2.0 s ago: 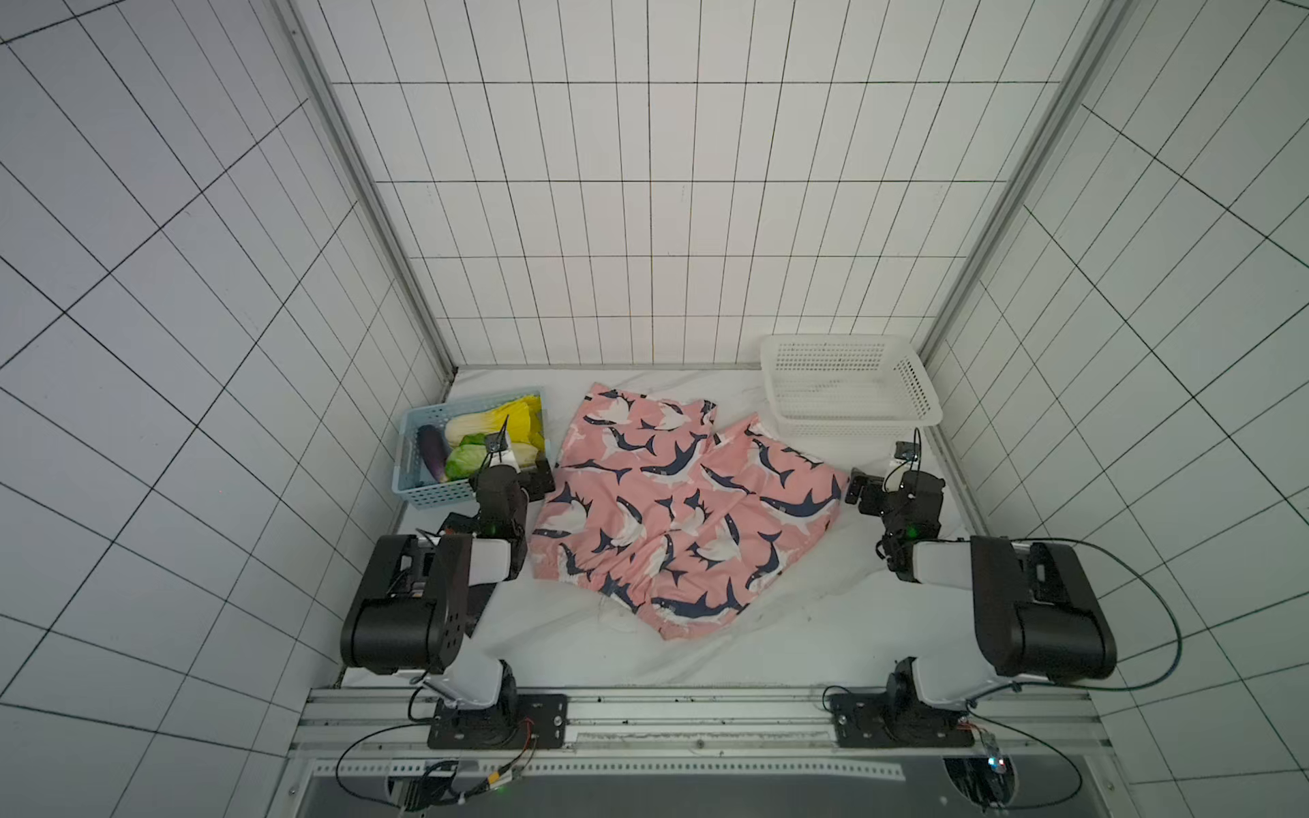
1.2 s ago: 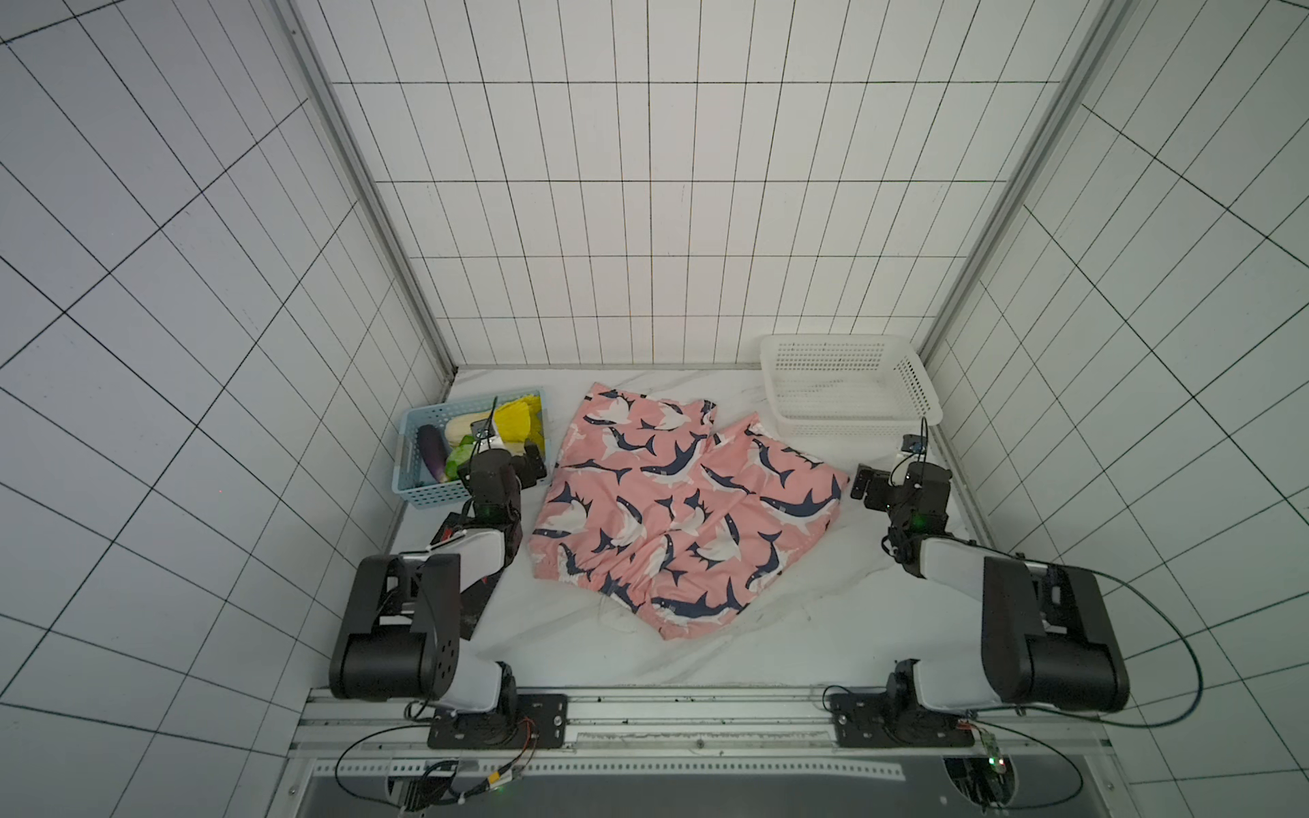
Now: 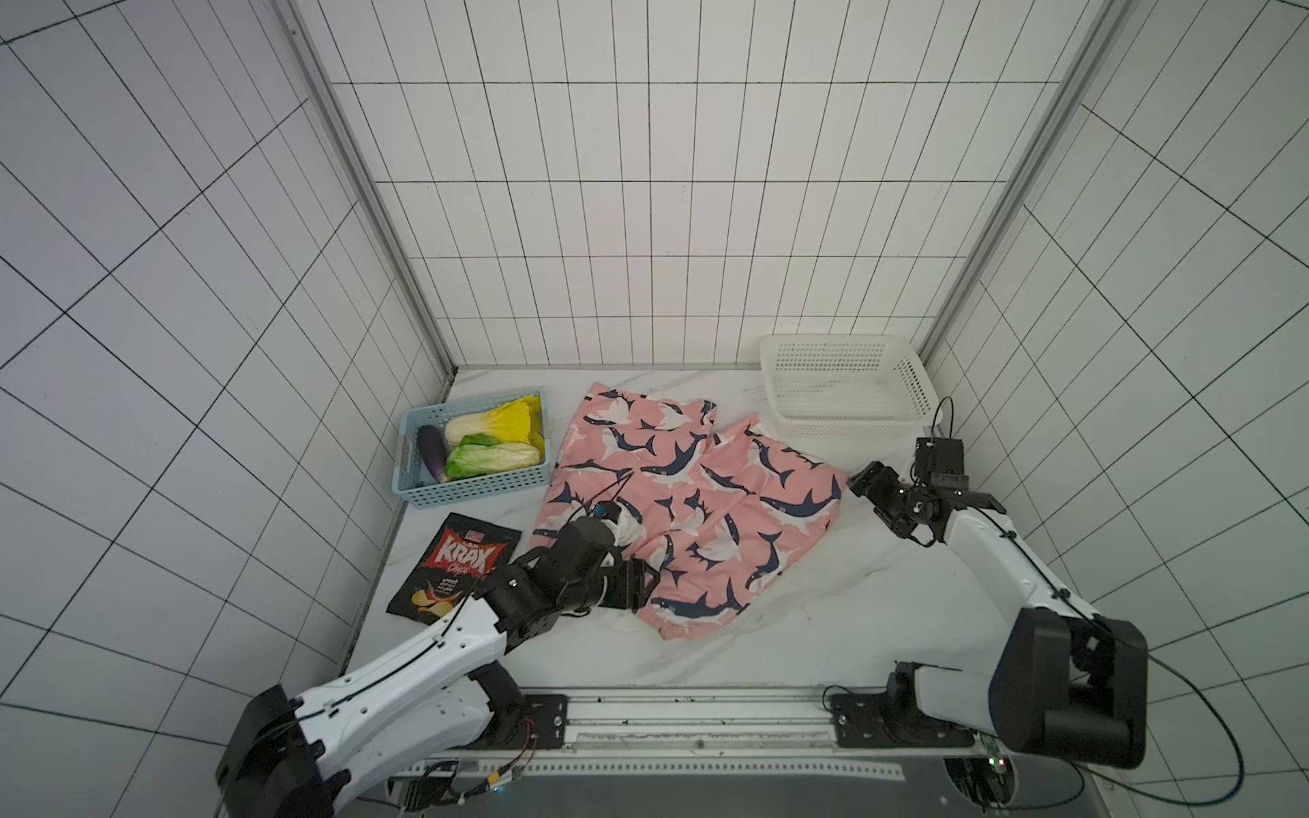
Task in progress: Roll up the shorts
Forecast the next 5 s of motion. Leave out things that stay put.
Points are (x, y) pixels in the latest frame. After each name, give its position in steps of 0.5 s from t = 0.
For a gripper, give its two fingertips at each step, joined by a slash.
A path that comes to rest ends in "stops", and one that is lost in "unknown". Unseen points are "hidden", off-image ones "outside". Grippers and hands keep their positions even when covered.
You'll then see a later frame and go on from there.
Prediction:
pink shark-print shorts: (679, 509) (679, 509) (679, 510) (679, 511) (680, 511) (685, 498) (673, 487) (661, 483) (645, 498) (640, 511) (695, 503)
robot's left gripper: (626, 574)/(658, 576) (651, 626)/(683, 640) (659, 626)/(687, 645) (664, 627)/(687, 647) (674, 627)/(675, 628) (690, 598)/(691, 599) (647, 581)/(649, 581) (601, 592)/(603, 592) (566, 614)/(567, 613) (568, 624)/(570, 624) (604, 601)/(605, 601)
robot's right gripper: (848, 481)/(875, 509) (836, 491)/(865, 519) (832, 496)/(857, 520) (825, 489)/(845, 509) (830, 495)/(831, 496) (866, 421)/(866, 422) (800, 361)/(801, 361) (685, 348)/(686, 349) (644, 384)/(645, 385) (659, 434)/(659, 435) (737, 431)/(738, 431)

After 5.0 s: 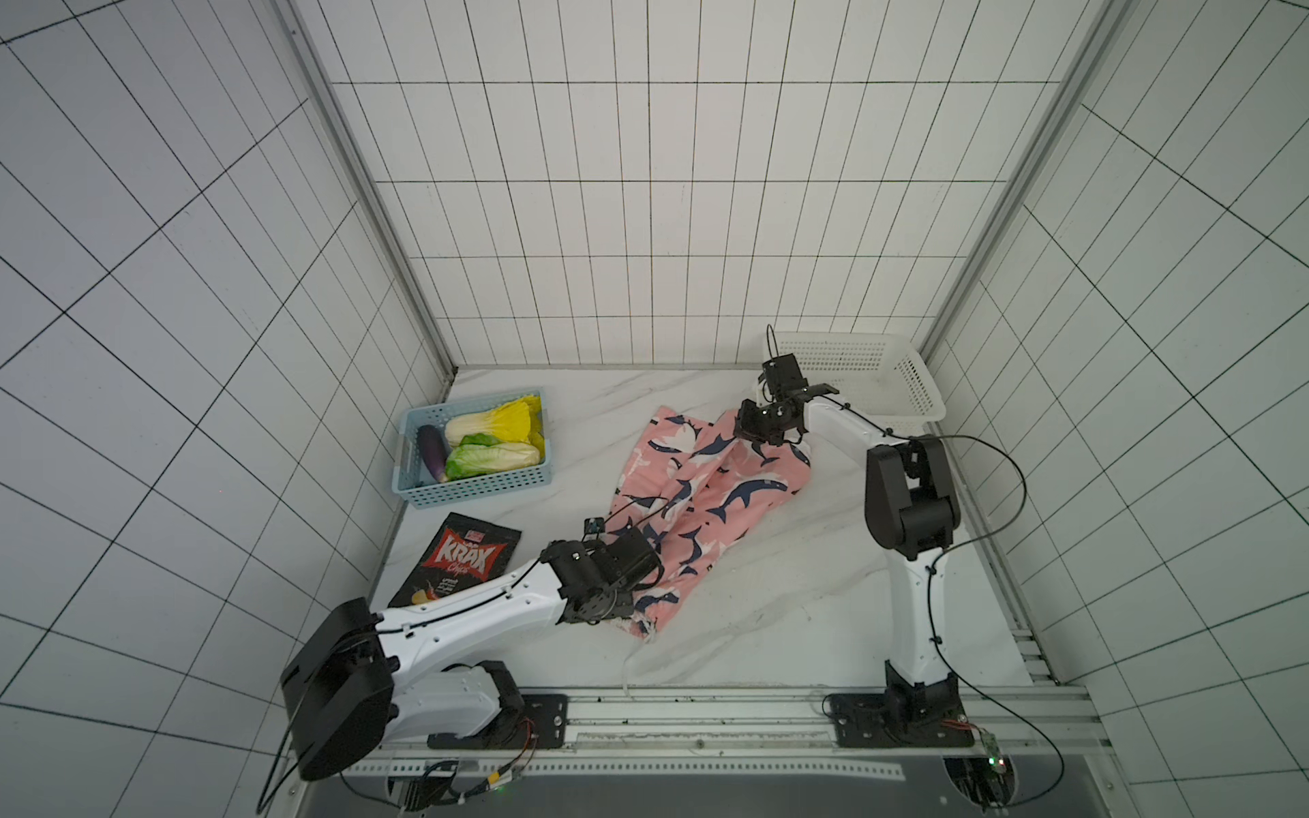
pink shark-print shorts: (695, 503) (706, 491) (689, 499) (689, 499) (689, 499) (688, 499) (682, 501) (668, 503) (671, 482) (678, 472) (681, 469)
robot's left gripper: (604, 601)/(605, 601) (596, 587)/(597, 587) (572, 611)/(589, 607) (563, 575)/(595, 565) (615, 575)/(641, 573) (586, 582)/(619, 576) (572, 576)/(609, 567) (576, 601)/(604, 593) (611, 574)/(636, 568) (620, 550)/(654, 541) (604, 564)/(638, 554)
robot's right gripper: (737, 431)/(738, 431) (716, 374)/(717, 375) (683, 405)/(694, 408) (695, 381)/(714, 384) (692, 427)/(701, 429) (699, 401)/(716, 405) (717, 465)/(739, 466) (729, 510)/(748, 512) (728, 456)/(748, 458) (720, 485)/(734, 484) (688, 537)/(693, 536)

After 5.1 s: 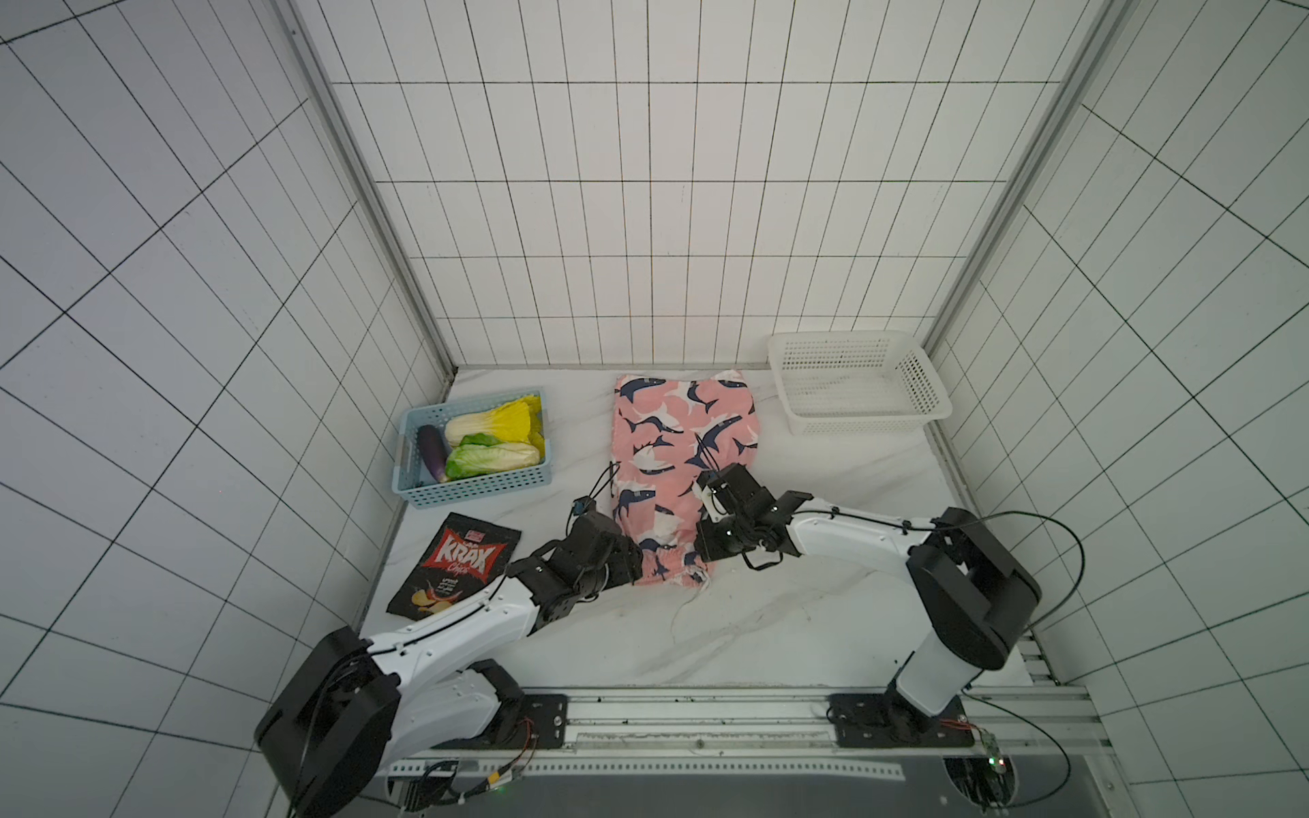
robot's left gripper: (608, 565)/(641, 554) (626, 573)/(658, 563) (642, 565)/(662, 557) (636, 566)/(658, 557) (609, 575)/(639, 562) (629, 574)/(659, 561) (651, 559)/(676, 548) (653, 563)/(666, 557) (655, 555)/(657, 554) (644, 552)/(647, 551) (646, 548)/(648, 547)
robot's right gripper: (695, 547)/(696, 547) (702, 556)/(703, 556) (697, 550)/(698, 550) (696, 549)/(697, 549) (685, 559)/(686, 559) (696, 573)/(697, 573) (690, 558)/(690, 558) (686, 556)/(687, 556) (694, 568)/(712, 562) (689, 599)/(713, 559) (673, 586)/(691, 547)

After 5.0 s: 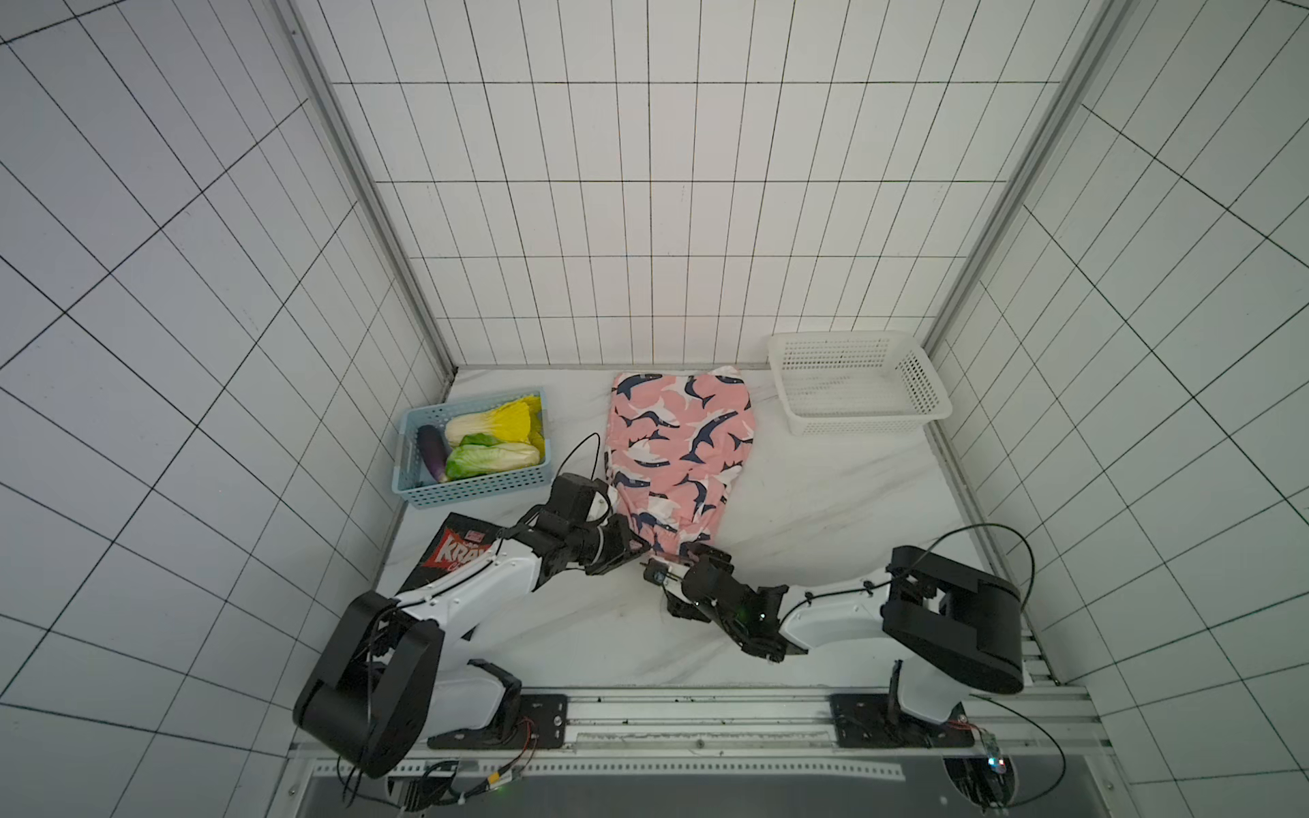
robot's left gripper: (646, 548)/(648, 547) (643, 549)/(645, 548) (595, 546)/(621, 530) (585, 568)/(610, 552) (607, 581)/(636, 570) (610, 552)/(637, 541) (614, 543)/(642, 533) (623, 528)/(635, 521) (626, 517)/(626, 517) (616, 523)/(616, 522) (617, 525)/(618, 524)
robot's right gripper: (672, 584)/(690, 545) (683, 559)/(684, 557) (677, 582)/(678, 579) (669, 573)/(671, 571) (672, 566)/(673, 566) (671, 565)/(672, 565) (668, 563)/(670, 563) (665, 560)/(666, 560) (673, 561)/(681, 559) (673, 579)/(695, 542) (658, 576)/(675, 528)

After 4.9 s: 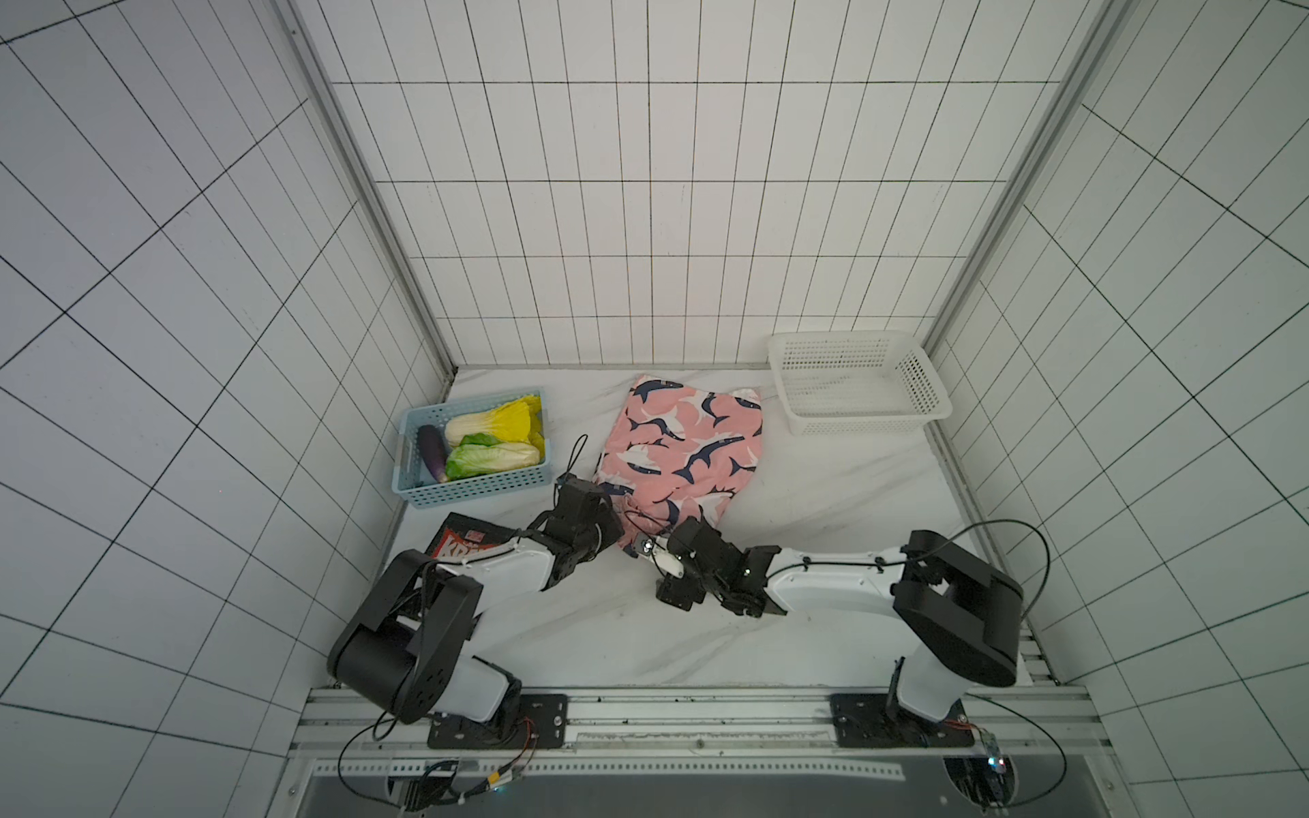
robot's left gripper: (616, 524)/(617, 524) (615, 525)/(616, 524) (616, 525)/(616, 525) (617, 526)/(618, 526) (616, 527)/(619, 525) (577, 520)/(600, 502) (586, 558)/(610, 537) (602, 540)/(624, 519) (624, 518)/(624, 518) (614, 509)/(615, 508) (611, 524)/(613, 523)
robot's right gripper: (659, 583)/(679, 533) (655, 554)/(671, 514) (657, 563)/(665, 517) (662, 558)/(666, 529) (665, 547)/(666, 544) (665, 558)/(666, 556) (659, 552)/(660, 551) (657, 550)/(659, 549) (659, 549)/(660, 548) (672, 540)/(691, 520) (655, 571)/(669, 535)

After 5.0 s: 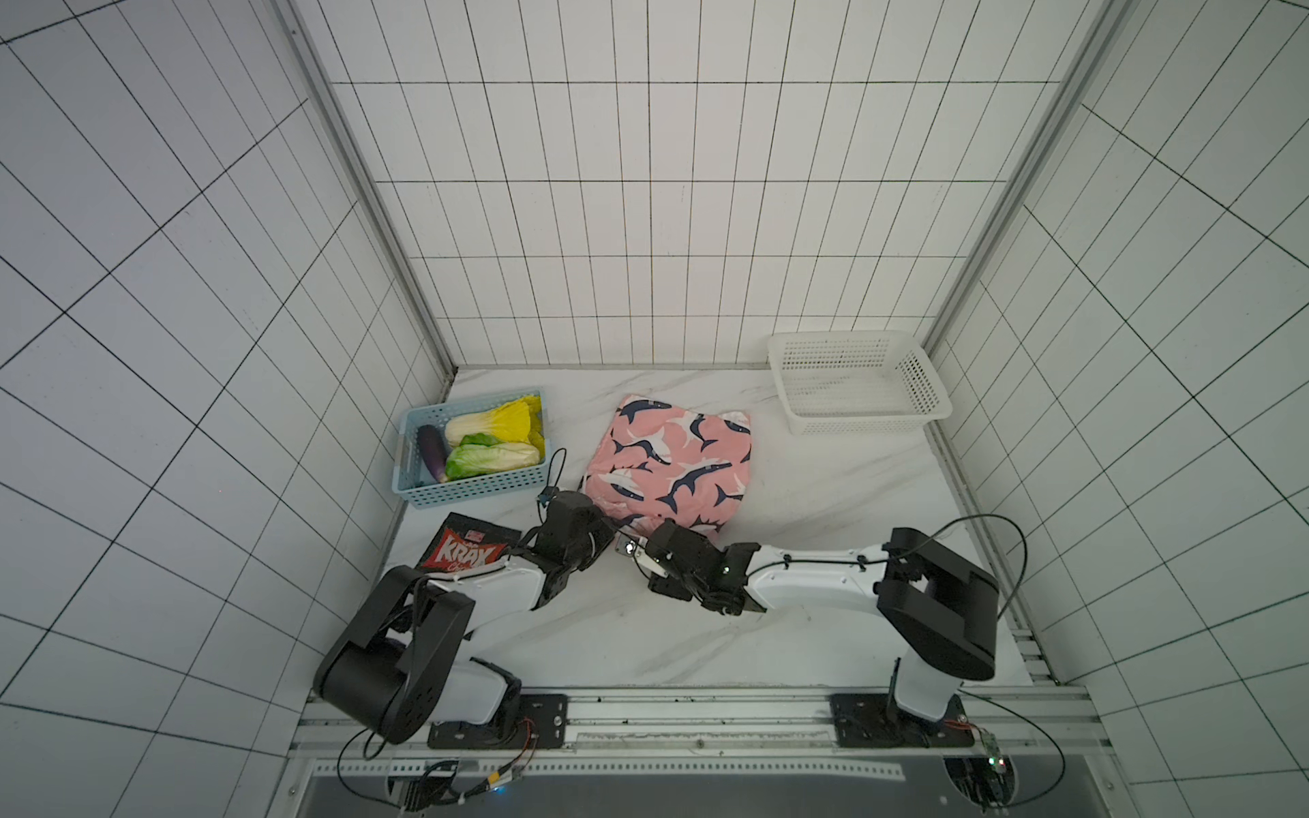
pink shark-print shorts: (669, 472) (667, 474) (668, 483) (665, 493) stops
robot's left gripper: (611, 524)/(613, 523) (608, 527)/(609, 526) (583, 515)/(603, 492) (581, 551)/(604, 528) (596, 533)/(616, 512) (617, 512)/(618, 511) (617, 508)/(618, 507) (612, 523)/(614, 521) (610, 527)/(612, 525) (586, 513)/(608, 493) (590, 533)/(613, 512)
robot's right gripper: (655, 570)/(669, 535) (657, 557)/(661, 547) (658, 561)/(659, 559) (651, 562)/(652, 561) (652, 560)/(653, 560) (653, 557)/(654, 557) (672, 547)/(689, 533) (649, 578)/(665, 540) (658, 564)/(660, 560) (655, 554)/(657, 553) (650, 543)/(651, 544)

